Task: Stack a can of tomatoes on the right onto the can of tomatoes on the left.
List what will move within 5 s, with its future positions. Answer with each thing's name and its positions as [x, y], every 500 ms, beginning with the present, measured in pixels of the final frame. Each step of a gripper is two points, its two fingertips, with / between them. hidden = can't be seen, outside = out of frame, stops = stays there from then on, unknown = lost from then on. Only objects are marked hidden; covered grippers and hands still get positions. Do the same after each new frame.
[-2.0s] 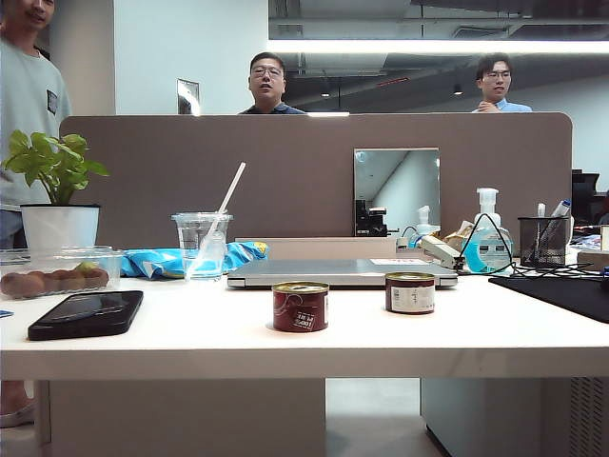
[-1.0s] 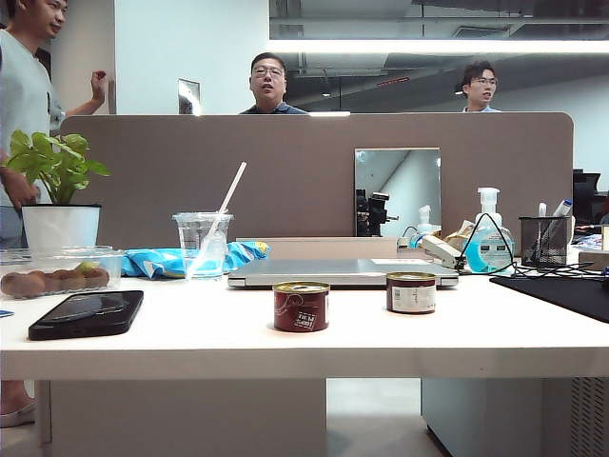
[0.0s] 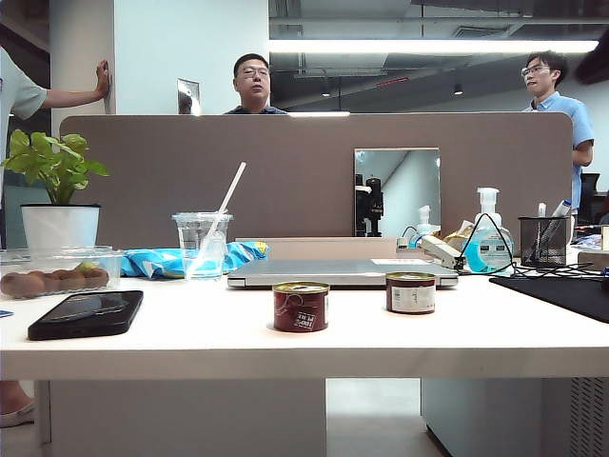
small tomato can with white barcode label: [410, 293] [410, 293] [410, 293] [410, 293] [410, 293] [411, 293] [412, 293] [393, 283] [347, 261] [302, 239] [292, 257]
robot's right gripper: [584, 73]/[587, 74] [442, 175]/[477, 180] [399, 233]/[451, 231] [385, 267]/[438, 263] [388, 299]/[438, 294] [383, 288]/[425, 283] [389, 292]/[421, 289] [389, 279]/[420, 276] [303, 217]/[334, 216] [272, 238]/[304, 231] [265, 259]/[297, 250]

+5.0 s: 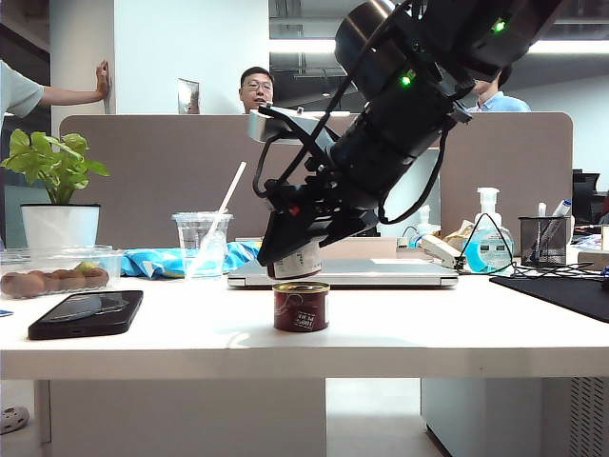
small tomato can with white barcode label: [292, 257] [300, 266] stops
robot's left gripper: [7, 5]/[7, 5] [7, 5]/[7, 5] [7, 5]/[7, 5] [7, 5]/[7, 5] [7, 5]/[7, 5] outside outside outside outside stops
robot's right gripper: [265, 259]/[297, 250] [271, 268]/[303, 259] [271, 272]/[303, 262] [266, 274]/[304, 262] [250, 253]/[304, 239] [346, 18]/[348, 18] outside outside [548, 56]/[553, 57] outside outside

